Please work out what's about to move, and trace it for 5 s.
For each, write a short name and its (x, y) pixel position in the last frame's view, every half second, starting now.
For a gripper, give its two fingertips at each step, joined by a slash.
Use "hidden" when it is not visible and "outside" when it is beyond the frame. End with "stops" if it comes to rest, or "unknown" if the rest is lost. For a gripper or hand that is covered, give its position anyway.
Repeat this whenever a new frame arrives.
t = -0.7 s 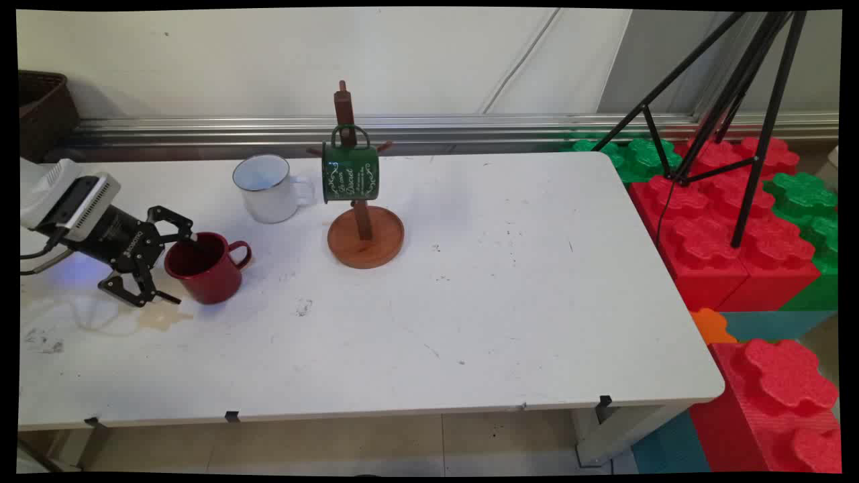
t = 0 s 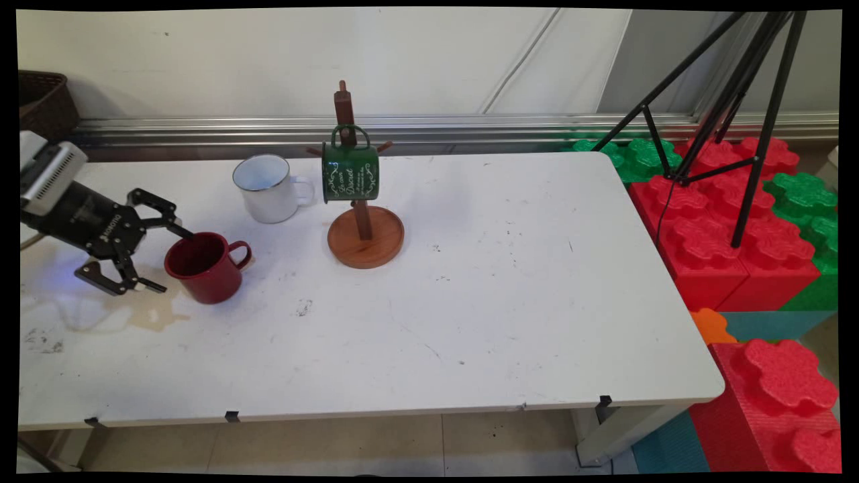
robot gripper: (193, 237)/(165, 291) (185, 216)/(156, 270) (184, 195)/(154, 249) (199, 178)/(170, 229) (232, 173)/(208, 220) (265, 169)/(247, 212) (297, 170)/(285, 209) (325, 171)/(316, 207) (340, 170)/(334, 204) (350, 176)/(348, 200) (356, 185)/(356, 195)

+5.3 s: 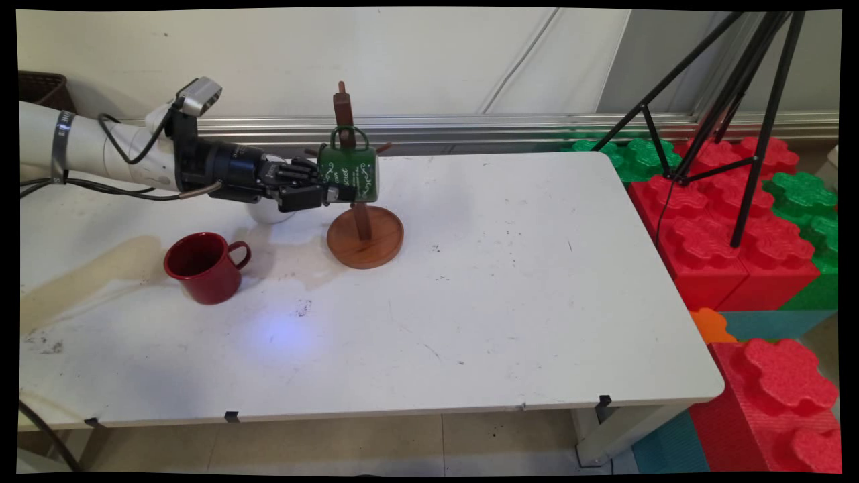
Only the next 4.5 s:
green mug with white lettering: (348, 172) (348, 172) (345, 169) (332, 177) (297, 184) (259, 179) (222, 169) (199, 169) (187, 180) (187, 195)
robot gripper: (356, 189)/(357, 195) (356, 188)/(357, 193) (351, 188)/(351, 193) (337, 199)/(335, 206) (299, 208)/(298, 215) (260, 204)/(258, 211) (225, 195)/(222, 201) (199, 194)/(197, 200) (186, 203)/(182, 208) (183, 215)/(179, 221)

